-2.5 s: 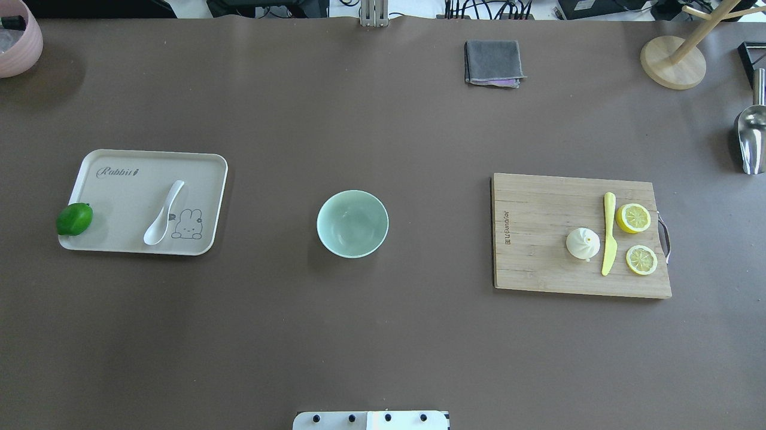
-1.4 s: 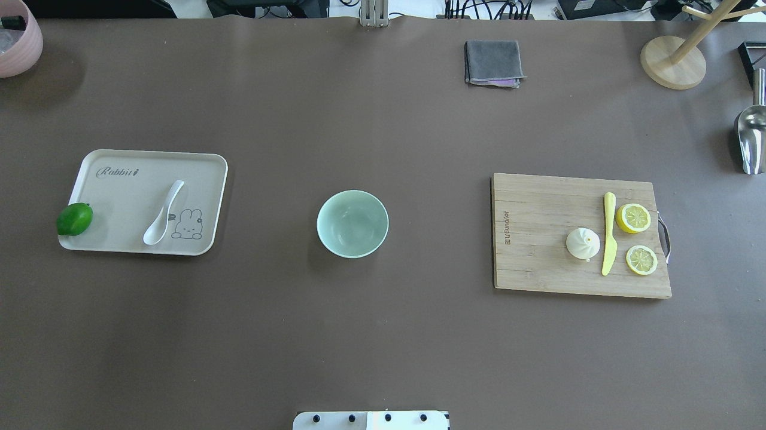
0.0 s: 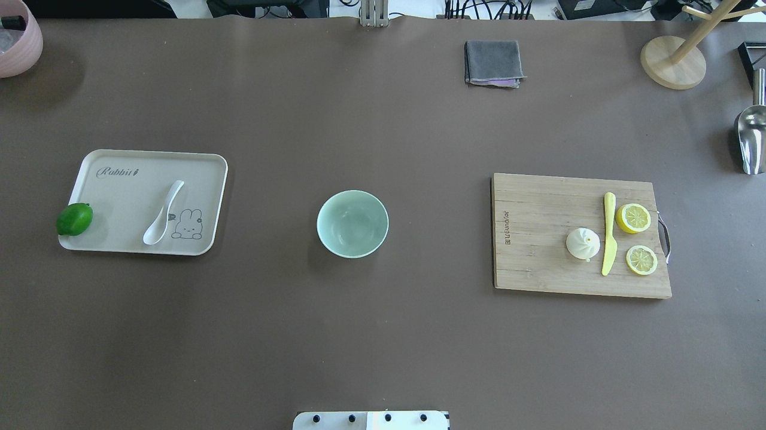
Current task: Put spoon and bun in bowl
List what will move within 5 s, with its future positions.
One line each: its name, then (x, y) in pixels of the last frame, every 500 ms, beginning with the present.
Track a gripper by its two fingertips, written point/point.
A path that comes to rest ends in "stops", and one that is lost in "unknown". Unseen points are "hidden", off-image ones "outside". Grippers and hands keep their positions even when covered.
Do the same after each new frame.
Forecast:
white ceramic spoon: (162, 216) (162, 216) (162, 216) (162, 216) (162, 216) (162, 216) (162, 216) (159, 210) (186, 193) (224, 174) (257, 161)
robot's left gripper: outside outside outside/(25, 119) (93, 133)/(137, 141) (134, 171)/(177, 178) (150, 196)/(189, 204) (153, 203)/(189, 211) (164, 206)/(172, 208) (176, 169)/(184, 171) (224, 148)/(233, 147) (259, 154)/(268, 153)
robot's right gripper: outside outside outside outside outside (732, 164)/outside (716, 159)/(758, 159) (706, 156)/(748, 157) (688, 165)/(730, 165) (631, 183)/(676, 184) (573, 210)/(618, 211)

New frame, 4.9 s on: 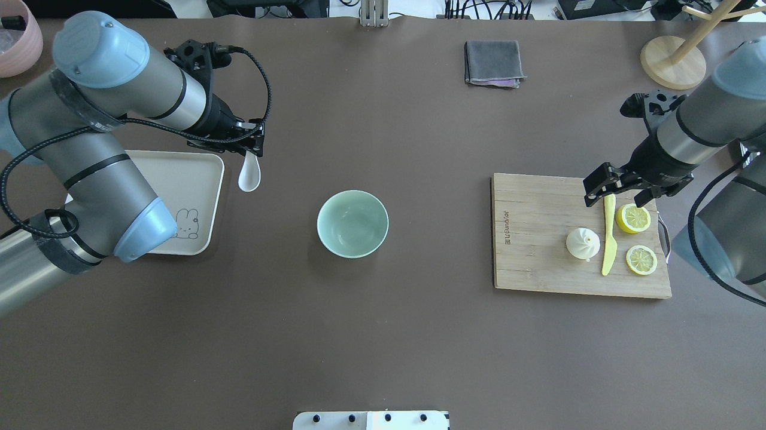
white ceramic spoon: (251, 160) (272, 163) (282, 163) (287, 164) (315, 180) (339, 196) (352, 205) (357, 210) stops
white steamed bun: (583, 244) (583, 244) (583, 244) (581, 240) (565, 226) (544, 216) (527, 210) (486, 202) (430, 193) (381, 196) (358, 210)
robot's left gripper: (252, 153)/(261, 152) (276, 156)/(284, 155) (282, 156)/(290, 155) (284, 155)/(293, 154) (313, 172)/(322, 171) (339, 197)/(347, 196) (349, 206)/(359, 205) (319, 180)/(360, 176) (243, 133)/(288, 137) (151, 106)/(197, 114) (122, 102)/(169, 111)
robot's right gripper: (587, 203)/(633, 203) (558, 223)/(602, 224) (562, 236)/(602, 235) (574, 239)/(585, 239) (564, 220)/(571, 220) (541, 205)/(547, 206) (524, 199)/(530, 200) (496, 198)/(502, 199) (432, 188)/(438, 189) (378, 185)/(384, 186) (359, 208)/(367, 209)

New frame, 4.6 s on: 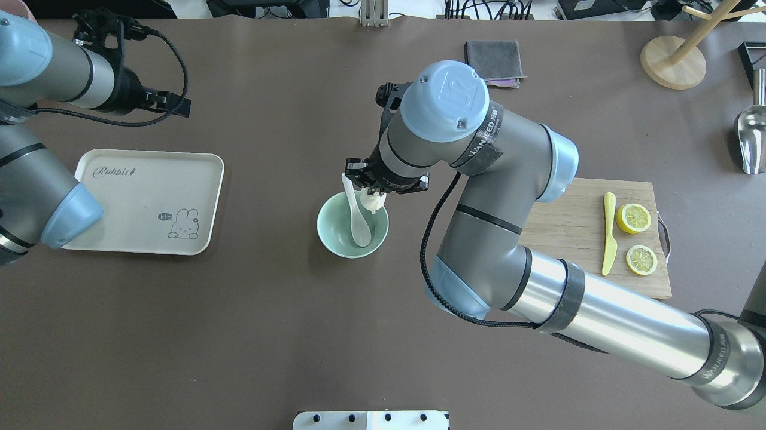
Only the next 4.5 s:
white steamed bun: (372, 197) (355, 213) (341, 220) stops
robot's left gripper: (141, 103)/(187, 111) (121, 104)/(167, 112) (115, 111)/(162, 118) (76, 115)/(122, 120) outside/(22, 100) outside outside outside outside outside
robot's right gripper: (373, 190)/(379, 191) (355, 209)/(364, 210) (329, 202)/(370, 211) (338, 188)/(387, 198) (433, 164)/(483, 167) (613, 120)/(661, 120) (735, 144)/outside outside outside outside

